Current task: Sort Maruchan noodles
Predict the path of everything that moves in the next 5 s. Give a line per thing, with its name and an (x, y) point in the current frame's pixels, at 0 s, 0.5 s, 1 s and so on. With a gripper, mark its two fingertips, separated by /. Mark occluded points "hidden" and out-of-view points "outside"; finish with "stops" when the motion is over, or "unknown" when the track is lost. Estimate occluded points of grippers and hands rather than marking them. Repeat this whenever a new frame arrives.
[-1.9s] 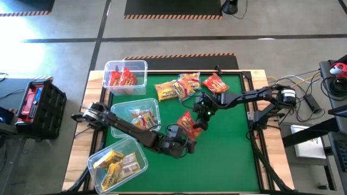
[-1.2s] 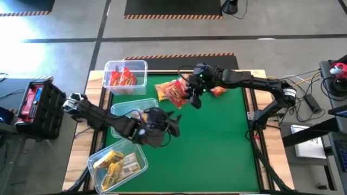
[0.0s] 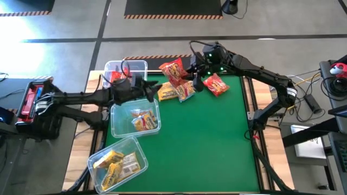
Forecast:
red noodle packet: (175, 73) (177, 71) (179, 73) (185, 91) (186, 99) (185, 99) (184, 99) stops
robot's left gripper: (159, 82)/(162, 85) (158, 76)/(161, 79) (149, 63)/(153, 65) (149, 71)/(153, 73) (157, 81)/(160, 83) (166, 91)/(169, 93) (169, 94)/(172, 96) (174, 93)/(176, 96) (178, 93)/(181, 97) (177, 96)/(180, 99) (178, 99)/(178, 100)
robot's right gripper: (183, 78)/(183, 74) (182, 74)/(182, 71) (181, 64)/(181, 61) (183, 79)/(183, 78) (191, 99)/(193, 96) (193, 107)/(194, 105) (188, 107)/(189, 106) (185, 105)/(186, 104) stops

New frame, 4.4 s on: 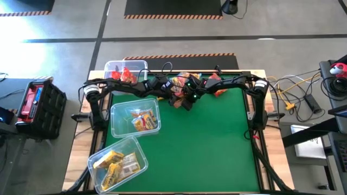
red noodle packet: (181, 98) (181, 98) (182, 97) (177, 89) (163, 75) (140, 68) (133, 73) (136, 77) stops
robot's left gripper: (177, 95)/(180, 98) (177, 98)/(179, 99) (179, 98)/(179, 99) (178, 92)/(178, 93) (159, 76)/(160, 77) (131, 68)/(133, 68) (131, 75)/(132, 75) (128, 79)/(133, 80) (135, 65)/(140, 66) (155, 72)/(159, 74) (163, 80)/(166, 83)
robot's right gripper: (183, 104)/(183, 103) (183, 104)/(183, 104) (190, 97)/(191, 96) (197, 90)/(198, 89) (201, 91)/(202, 90) (202, 94)/(203, 93) (201, 94)/(202, 93) (201, 94)/(202, 93) (194, 87)/(195, 86) (185, 88)/(186, 87) (185, 94)/(185, 93)

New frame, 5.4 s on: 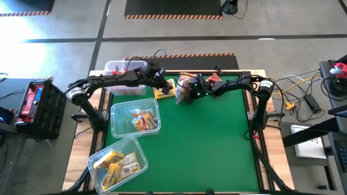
orange and white noodle packet: (182, 91) (182, 91) (181, 92) (181, 92) (181, 92) (181, 92) (181, 92) (183, 90) (184, 89) (181, 84) (169, 84)
robot's left gripper: (169, 85)/(173, 88) (171, 87)/(174, 90) (173, 85)/(176, 88) (177, 83)/(179, 85) (176, 83)/(180, 88) (176, 85)/(181, 89) (180, 87)/(184, 91) (182, 87)/(183, 89) (182, 86)/(182, 86) (181, 79)/(181, 79) (168, 83)/(168, 83)
robot's right gripper: (187, 96)/(188, 95) (187, 96)/(188, 95) (187, 96)/(187, 95) (186, 96)/(187, 96) (186, 96)/(187, 96) (186, 97)/(187, 96) (186, 97)/(187, 96) (186, 96)/(187, 96) (194, 99)/(194, 98) (197, 95)/(198, 94) (199, 92)/(200, 91)

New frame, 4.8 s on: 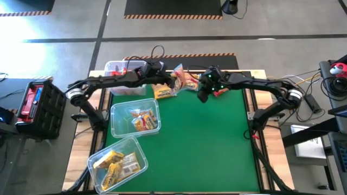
orange and white noodle packet: (178, 79) (159, 90) (142, 98) (125, 106) (125, 112) (126, 118) (127, 122) stops
orange and white noodle packet: (189, 81) (189, 81) (189, 81) (189, 81) (189, 81) (189, 81) (189, 81) (189, 81) (188, 82) (189, 96) (190, 112)
robot's left gripper: (176, 78)/(176, 78) (158, 88)/(158, 88) (134, 104)/(134, 104) (122, 105)/(122, 105) (124, 109)/(124, 109) (120, 115)/(125, 118) (132, 101)/(137, 103) (143, 90)/(148, 93) (151, 91)/(156, 93) (152, 92)/(157, 94) (156, 95)/(161, 98)
robot's right gripper: (198, 93)/(198, 92) (202, 94)/(203, 93) (207, 101)/(208, 100) (210, 107)/(211, 106) (208, 105)/(209, 104) (207, 104)/(208, 103) (195, 91)/(196, 91) (191, 81)/(192, 80) (188, 82)/(189, 81) (192, 88)/(193, 88) (191, 113)/(192, 112)

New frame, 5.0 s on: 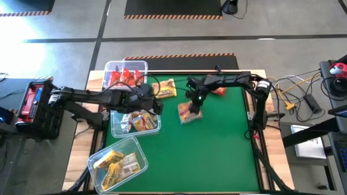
orange and white noodle packet: (127, 122) (128, 122) (130, 121) (134, 119) stops
orange and white noodle packet: (190, 112) (193, 119) (194, 117) (198, 115) stops
clear plastic bin: (136, 118) (137, 118) (140, 118) (145, 117) stops
orange and white noodle packet: (144, 120) (145, 120) (148, 121) (153, 121) stops
robot's left gripper: (156, 95)/(161, 98) (170, 112)/(175, 116) (179, 120)/(183, 123) (189, 124)/(193, 126) (189, 121)/(193, 123) (201, 125)/(205, 126) (200, 122)/(205, 124) (193, 121)/(198, 121) (198, 118)/(202, 119) (197, 115)/(202, 116) (197, 116)/(201, 117)
robot's right gripper: (191, 113)/(192, 112) (195, 117)/(195, 115) (201, 117)/(201, 116) (206, 120)/(206, 119) stops

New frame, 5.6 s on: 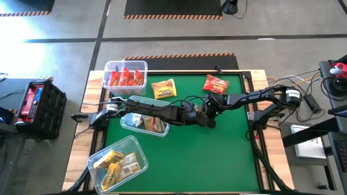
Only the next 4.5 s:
orange and white noodle packet: (198, 114) (198, 114) (198, 114) (198, 114) (196, 118) (191, 120) (175, 118) (155, 116) (145, 120) (144, 124)
robot's left gripper: (192, 116)/(201, 117) (192, 113)/(200, 114) (193, 114)/(201, 114) (195, 114)/(199, 114) (196, 116)/(199, 117) (191, 117)/(194, 118) (174, 110)/(178, 112) (154, 106)/(157, 109) (150, 118)/(150, 122) (147, 124)/(147, 129)
robot's right gripper: (204, 119)/(204, 118) (204, 120)/(204, 118) (203, 120)/(203, 118) (203, 119)/(203, 118) (205, 117)/(205, 115) (211, 110)/(212, 106) (211, 107)/(213, 104) (211, 107)/(212, 104) (208, 105)/(210, 102) (208, 105)/(210, 102)

